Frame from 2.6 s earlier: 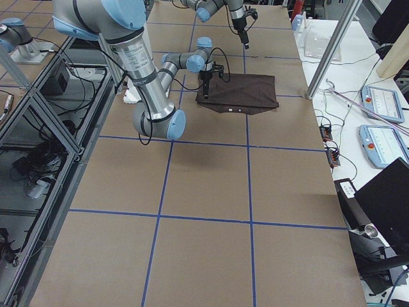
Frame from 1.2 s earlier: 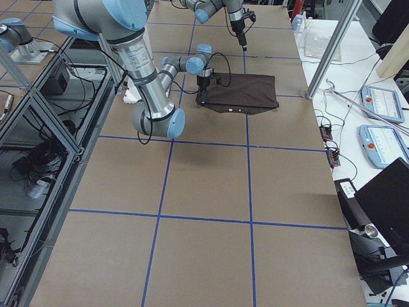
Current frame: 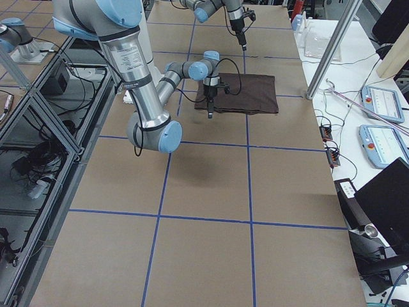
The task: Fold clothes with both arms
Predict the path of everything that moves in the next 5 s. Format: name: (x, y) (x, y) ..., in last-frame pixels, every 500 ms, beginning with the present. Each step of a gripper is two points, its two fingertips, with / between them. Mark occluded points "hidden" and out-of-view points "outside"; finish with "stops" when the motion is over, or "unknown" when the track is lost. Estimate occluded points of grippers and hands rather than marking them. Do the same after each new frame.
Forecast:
robot's left gripper: (241, 45)/(244, 51) (238, 47)/(242, 53) (216, 60)/(221, 65) (204, 67)/(210, 72) (201, 70)/(206, 76) (200, 71)/(206, 76) (201, 71)/(206, 76) (202, 74)/(204, 75) stops
robot's right gripper: (208, 111)/(210, 118) (216, 93)/(218, 102) (215, 78)/(216, 90) (215, 75)/(214, 87) (214, 76)/(214, 88) (214, 76)/(214, 88) (214, 77)/(214, 88) (214, 76)/(214, 88) (215, 76)/(214, 88) (214, 75)/(210, 87) (211, 81)/(201, 89)

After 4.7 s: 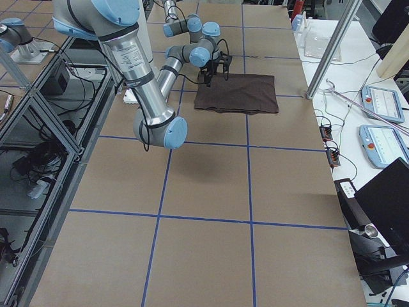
dark brown shirt: (237, 93) (237, 93) (237, 92) (236, 92) (236, 92) (236, 92) (235, 92) (234, 92) (232, 91) (230, 91) (227, 90)
robot's left gripper: (203, 73)/(203, 73) (203, 72)/(204, 72) (204, 69)/(204, 69) (204, 69)/(204, 69) (204, 69)/(204, 69) (204, 69)/(204, 69) (204, 69)/(204, 69) (204, 69)/(204, 69) (204, 69)/(204, 69) (201, 67)/(201, 67) (186, 65)/(186, 66)
robot's right gripper: (213, 76)/(205, 87) (211, 85)/(199, 92) (210, 91)/(199, 98) (206, 95)/(195, 101) (205, 97)/(193, 102) (205, 98)/(193, 103) (203, 99)/(195, 102) (202, 98)/(196, 101) (200, 98)/(200, 98) (199, 94)/(199, 94) (191, 89)/(190, 90)

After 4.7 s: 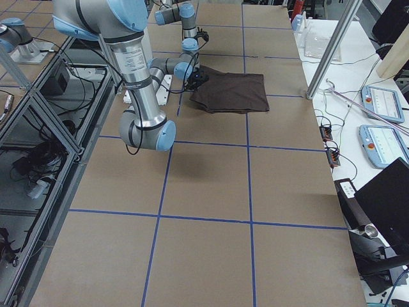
robot's left gripper: (195, 67)/(196, 67) (185, 64)/(185, 64) (196, 59)/(196, 59) (217, 58)/(217, 59) (227, 61)/(227, 61) (229, 61)/(229, 62) (245, 61)/(247, 62) (256, 47)/(261, 53) (249, 50)/(254, 56) (236, 68)/(241, 73) (238, 75)/(243, 80)
robot's right gripper: (196, 92)/(196, 93) (191, 89)/(191, 89) (206, 85)/(206, 85) (222, 85)/(221, 85) (230, 86)/(230, 87) (233, 88)/(233, 88) (256, 88)/(252, 92) (273, 87)/(264, 97) (282, 92)/(274, 103) (290, 105)/(284, 118) (291, 106)/(285, 119)

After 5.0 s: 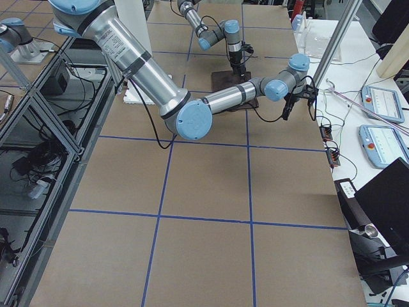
robot's left gripper: (237, 75)/(243, 80) (250, 74)/(256, 79) (267, 61)/(272, 65) (274, 32)/(276, 37) (267, 3)/(264, 11) outside outside/(236, 2) outside stops
robot's right gripper: (291, 106)/(285, 119) (291, 105)/(285, 118) (288, 109)/(283, 122) (280, 139)/(278, 155) (268, 179)/(272, 199) (233, 183)/(237, 206) (221, 182)/(225, 205) (220, 187)/(223, 211) (219, 191)/(222, 214) (223, 199)/(226, 223) (228, 200)/(228, 224)

